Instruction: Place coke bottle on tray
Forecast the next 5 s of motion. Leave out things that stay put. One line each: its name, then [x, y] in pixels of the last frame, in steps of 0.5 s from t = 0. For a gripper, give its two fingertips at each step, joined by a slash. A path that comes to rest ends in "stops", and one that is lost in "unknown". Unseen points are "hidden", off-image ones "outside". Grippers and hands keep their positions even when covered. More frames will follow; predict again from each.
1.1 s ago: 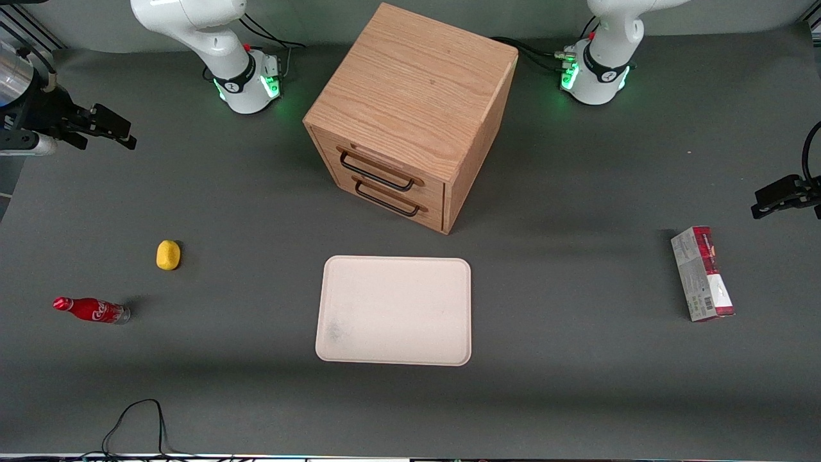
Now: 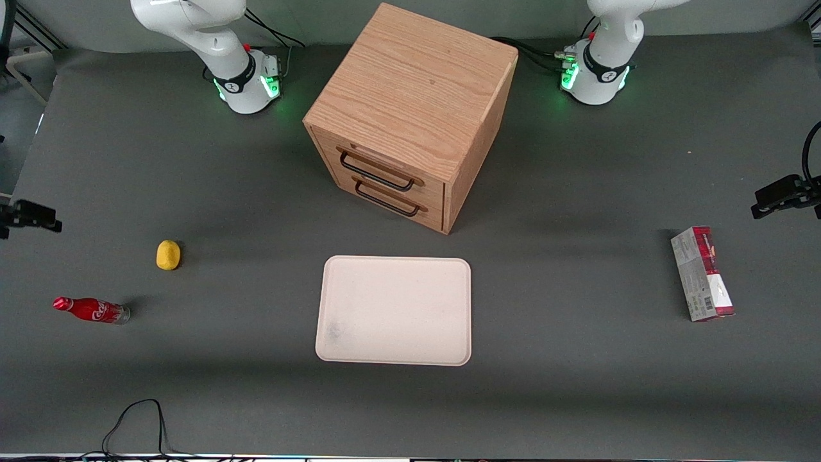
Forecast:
red coke bottle: [94, 309] [94, 309] [94, 309] [94, 309] [94, 309] [94, 311] [97, 297] [101, 275] [202, 285] [307, 314] [332, 329]
gripper: [11, 234]/[60, 228] [23, 276]/[65, 265] [44, 309]/[83, 298] [55, 319]/[92, 308] [54, 311]/[89, 302] [69, 310]/[85, 305] [69, 311]/[85, 306] [68, 274]/[87, 269] [182, 263]/[202, 258] [295, 314]/[312, 310] [319, 327]/[336, 324]

